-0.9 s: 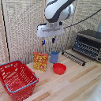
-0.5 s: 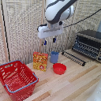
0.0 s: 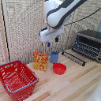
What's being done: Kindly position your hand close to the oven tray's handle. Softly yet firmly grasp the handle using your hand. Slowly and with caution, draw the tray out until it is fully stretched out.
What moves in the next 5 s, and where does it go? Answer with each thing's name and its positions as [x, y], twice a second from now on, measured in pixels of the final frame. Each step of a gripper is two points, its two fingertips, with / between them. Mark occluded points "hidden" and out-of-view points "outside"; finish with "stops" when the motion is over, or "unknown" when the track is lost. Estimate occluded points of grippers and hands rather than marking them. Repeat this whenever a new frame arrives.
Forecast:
gripper: [57, 41]/[50, 45] [61, 41]/[54, 46] [66, 39]/[59, 46] [68, 41]/[62, 48] [69, 43]/[64, 50] [76, 43]/[71, 50] [82, 43]/[77, 49] [87, 43]/[81, 49] [91, 45]/[85, 51] [95, 46]/[88, 51] [94, 48]/[90, 51]

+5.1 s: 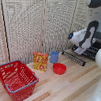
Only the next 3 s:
dark metal oven tray: [91, 46] [91, 46] [91, 46] [91, 46] [88, 47] [85, 48] [84, 49]
gripper: [95, 48]/[91, 51] [94, 48]/[93, 49] [93, 48]/[93, 48] [93, 49]/[92, 49] [90, 49]/[90, 50] [85, 51]/[84, 51] [85, 51]/[83, 52]

